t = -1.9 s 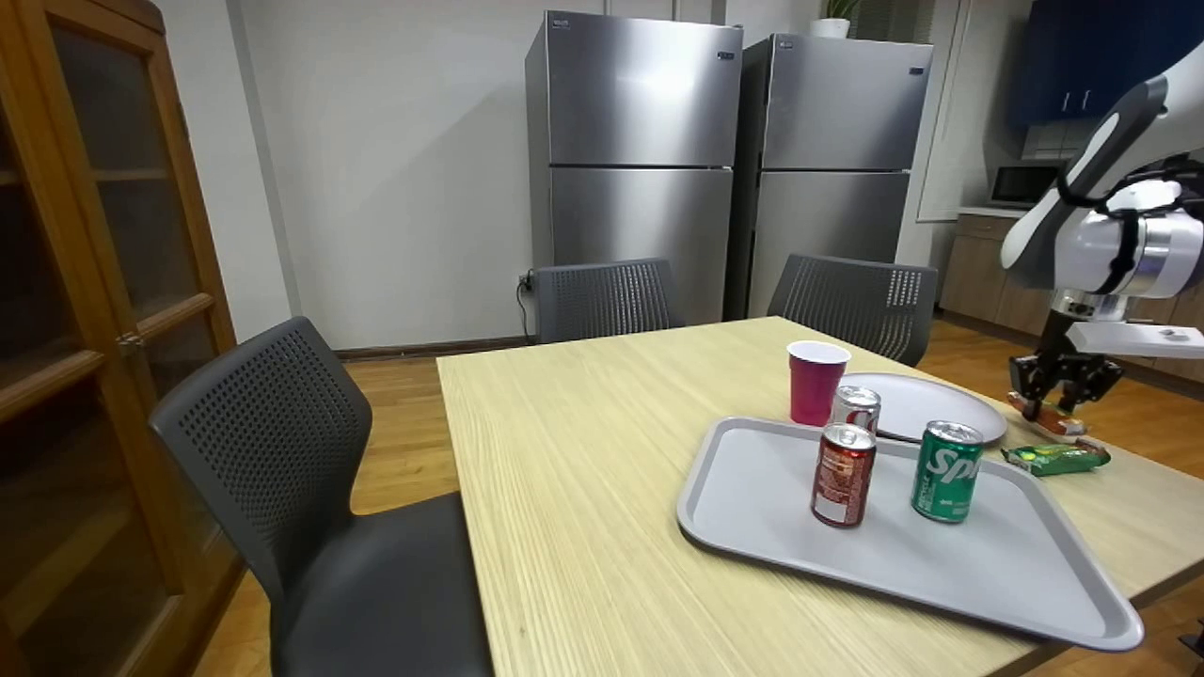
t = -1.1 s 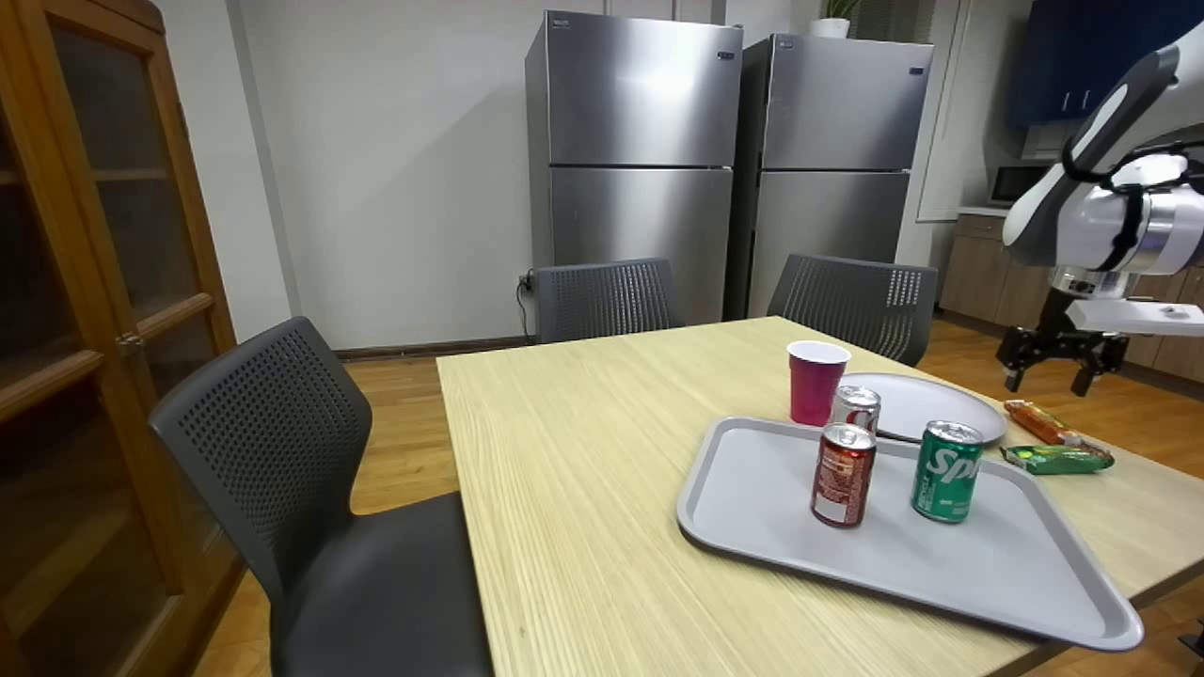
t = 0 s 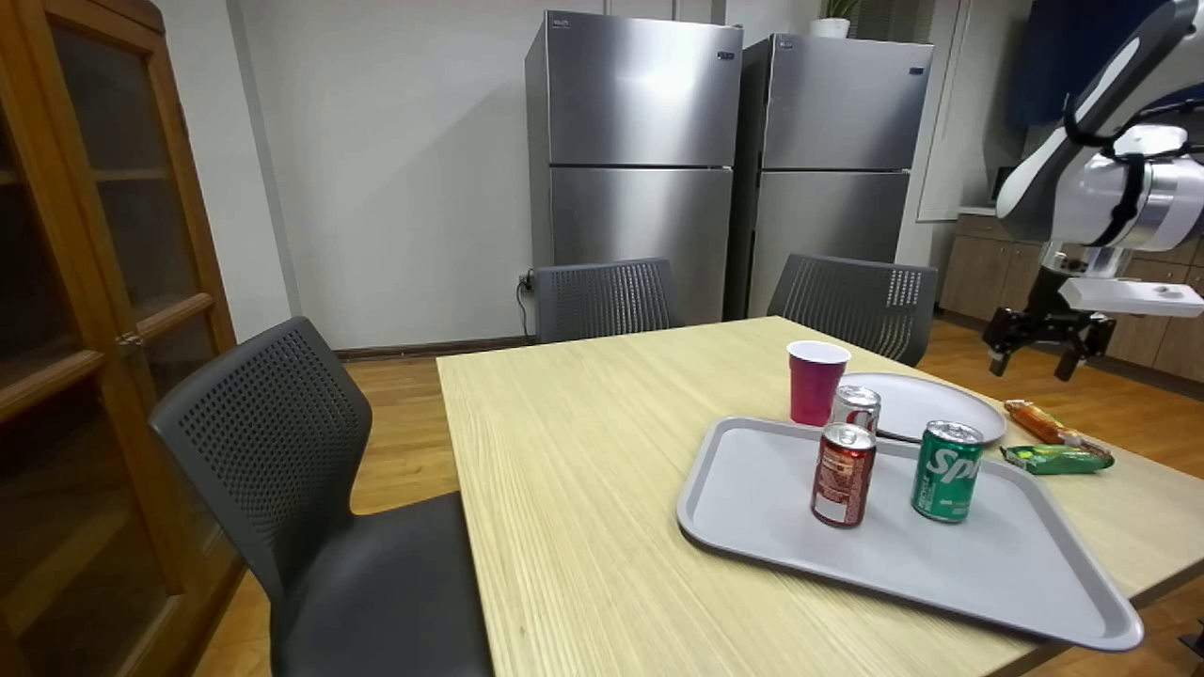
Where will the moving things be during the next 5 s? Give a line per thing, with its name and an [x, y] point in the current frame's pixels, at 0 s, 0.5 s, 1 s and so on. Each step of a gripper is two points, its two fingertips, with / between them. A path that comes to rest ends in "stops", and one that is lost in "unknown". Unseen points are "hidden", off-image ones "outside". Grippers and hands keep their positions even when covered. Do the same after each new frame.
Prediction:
gripper: [1059, 377]/[1001, 375] [1034, 361]/[982, 363] [997, 340]/[955, 343] [973, 338]/[938, 342] [967, 349]/[933, 358] [952, 350]/[923, 364] [927, 350]/[900, 368] [902, 355]/[872, 373] [901, 355]/[871, 373] [911, 365]/[876, 381] [905, 370]/[865, 384]

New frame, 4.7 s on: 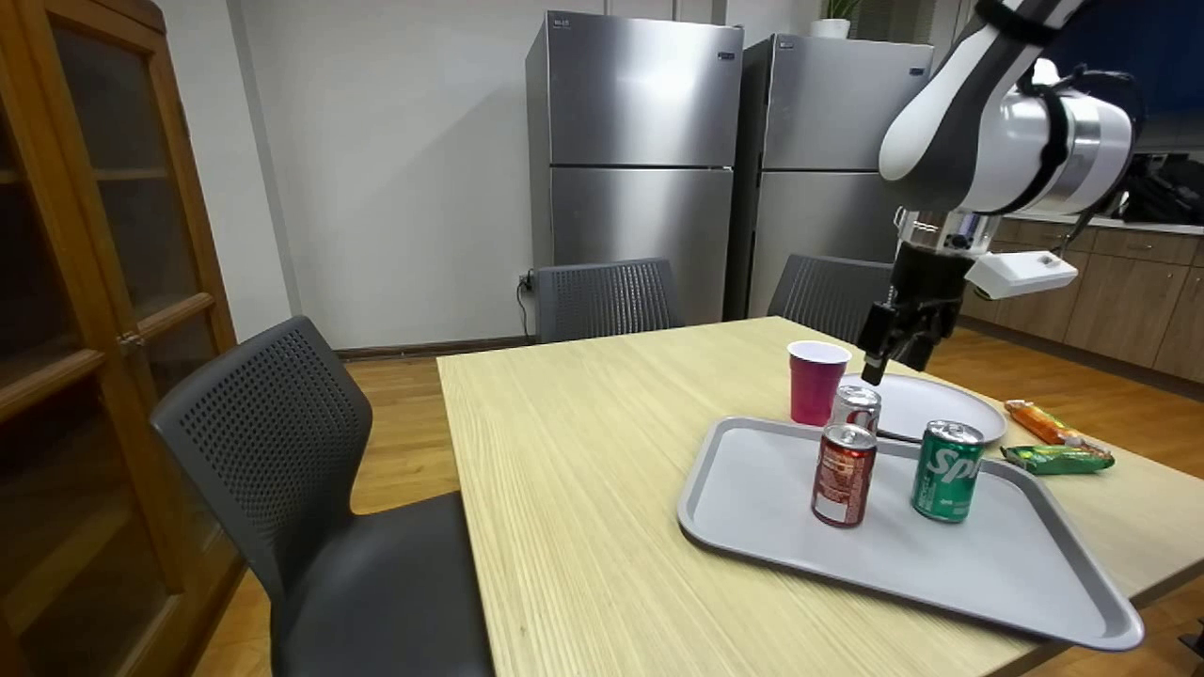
silver Diet Coke can: [850, 427] [850, 427] [850, 427] [850, 427] [851, 427] [852, 427] [852, 427] [852, 427] [859, 409] [879, 388] [898, 383]
gripper: [911, 368]/[874, 383] [896, 374]/[854, 387] [876, 383]/[834, 396] [871, 389]/[830, 402] [875, 398]/[833, 411] [874, 399]/[833, 413] [866, 404]/[839, 413] [866, 404]/[839, 413] [872, 384]/[844, 392] [896, 364]/[867, 371] [913, 363]/[883, 369]

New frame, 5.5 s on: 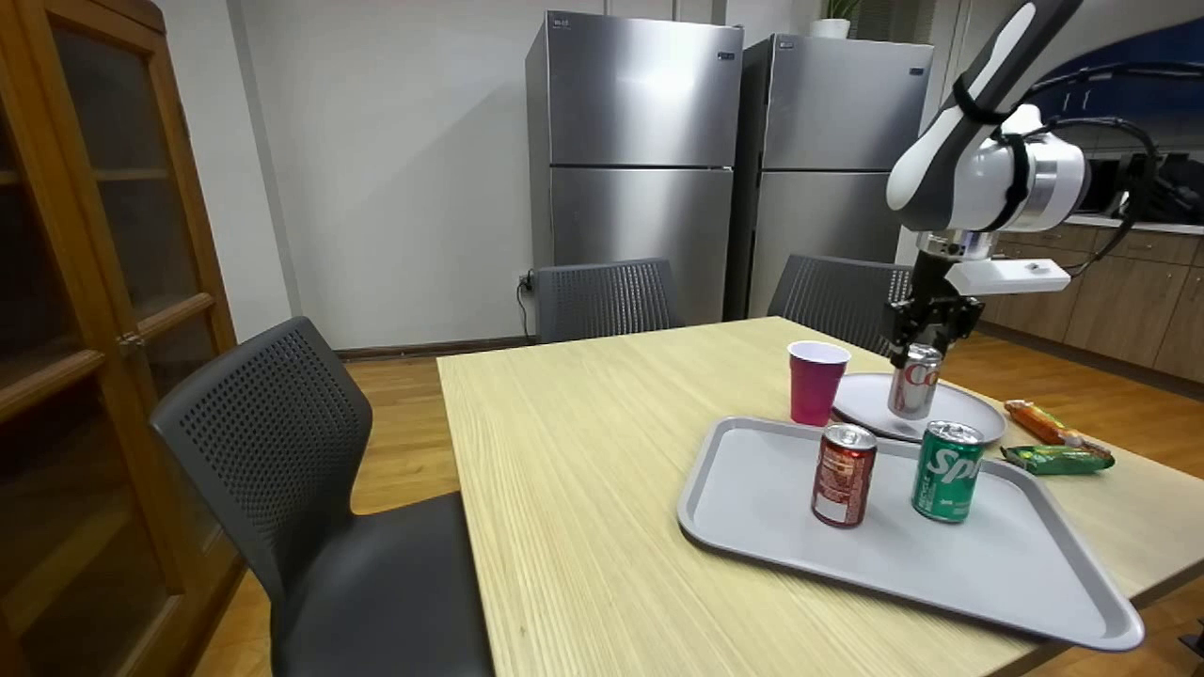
silver Diet Coke can: [914, 382] [932, 372] [938, 378] [943, 385] stops
gripper: [932, 362]/[900, 366] [953, 348]/[919, 352] [957, 361]/[922, 364] [962, 367]/[927, 369] [972, 368]/[936, 371] [986, 354]/[932, 357] [1004, 315]/[947, 319] [996, 301]/[939, 304] [996, 303]/[939, 306] [999, 297]/[941, 300] [1005, 284]/[945, 286]

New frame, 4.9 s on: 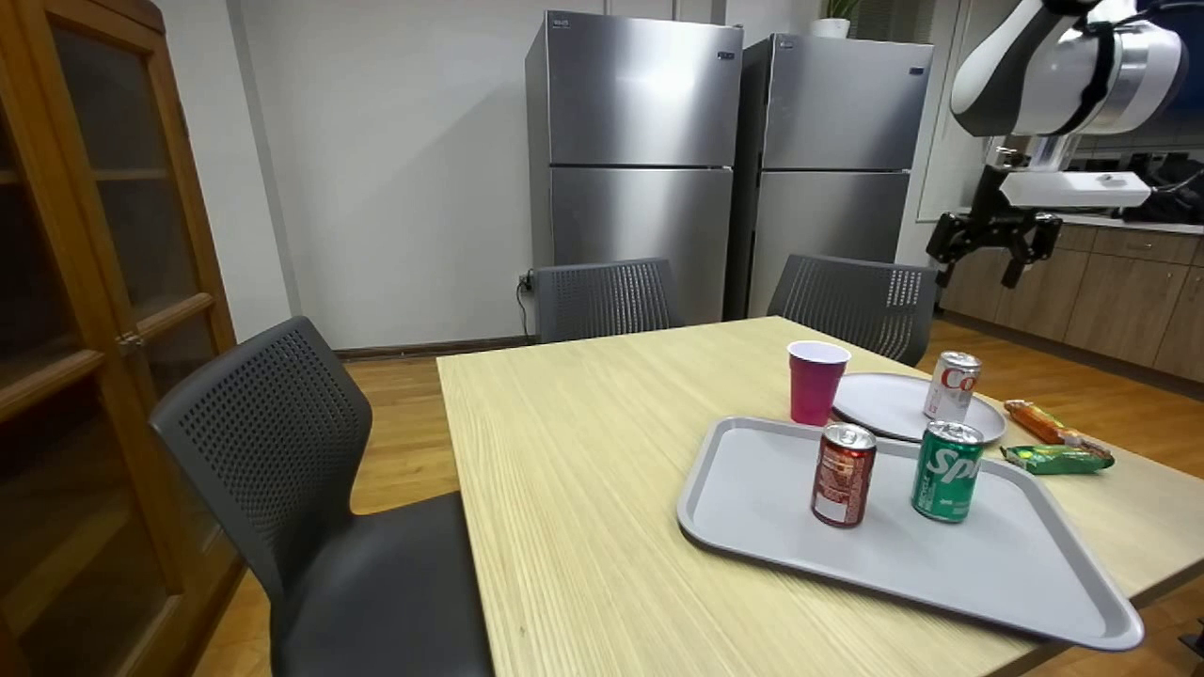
gripper: [1005, 285]/[945, 287] [997, 297]/[936, 298] [983, 331]/[921, 333] [982, 363]/[918, 365] [989, 393]/[925, 396] [985, 406]/[921, 410] [974, 425]/[911, 430] [977, 443]/[917, 451] [979, 447]/[919, 456] [968, 455]/[928, 461] [968, 445]/[928, 451]

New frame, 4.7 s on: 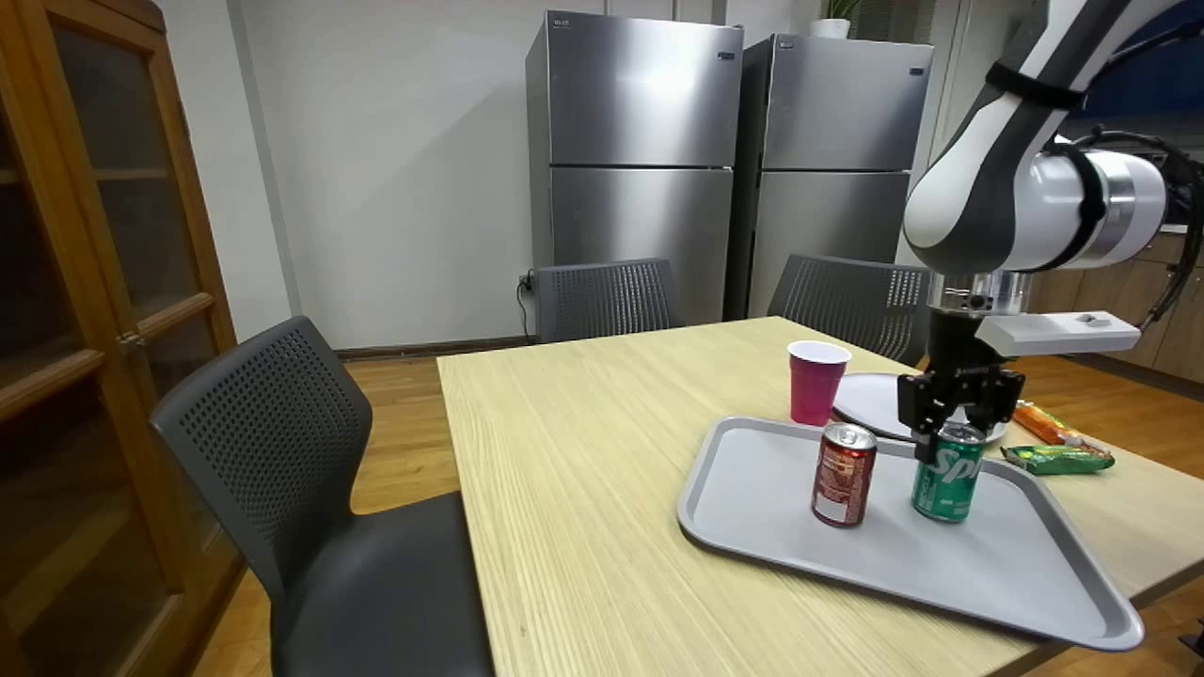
green Sprite can: [948, 472] [943, 437] [926, 382] [914, 359] [903, 347] [896, 341] [885, 350] [877, 358] stops
gripper: [968, 455]/[928, 461] [964, 427]/[924, 433] [948, 369]/[909, 371] [933, 343]/[894, 345] [922, 338]/[884, 340] [917, 333]/[880, 334] [905, 339]/[870, 340] [897, 354]/[862, 354] stops

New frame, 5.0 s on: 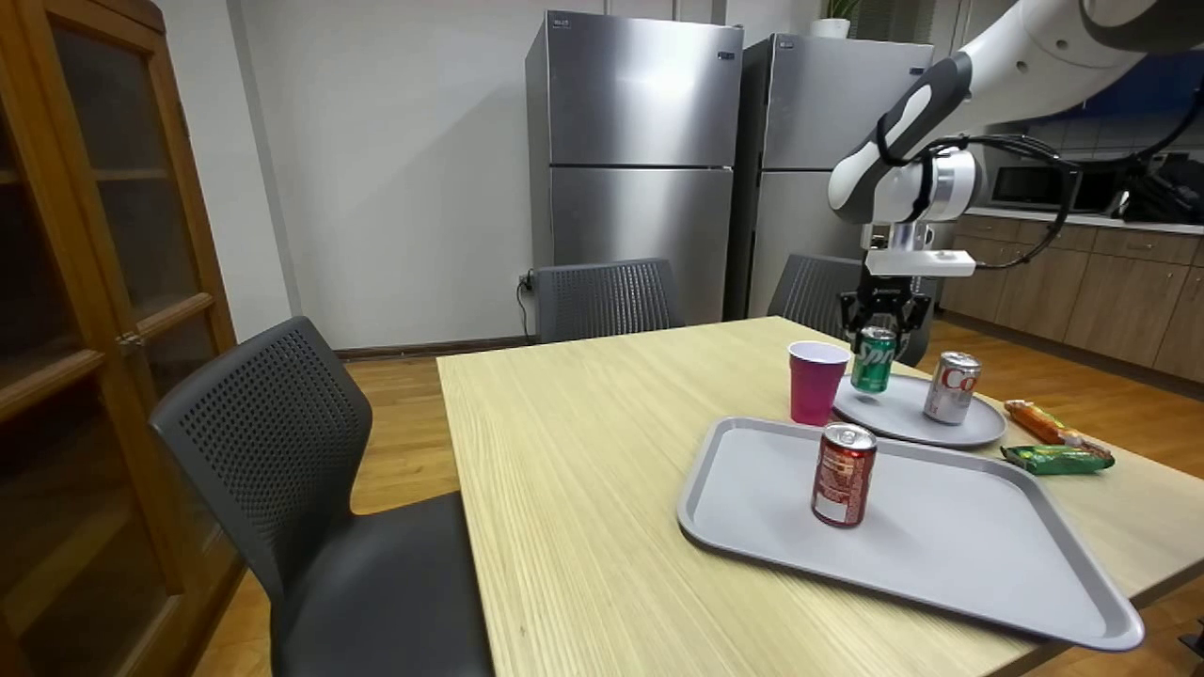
gripper: [893, 353]/[858, 353] [895, 365]/[860, 365] [903, 362]/[855, 362] [907, 351]/[855, 352] [907, 324]/[855, 324] [912, 308]/[860, 308] [936, 293]/[880, 292] [958, 288]/[897, 286] stops

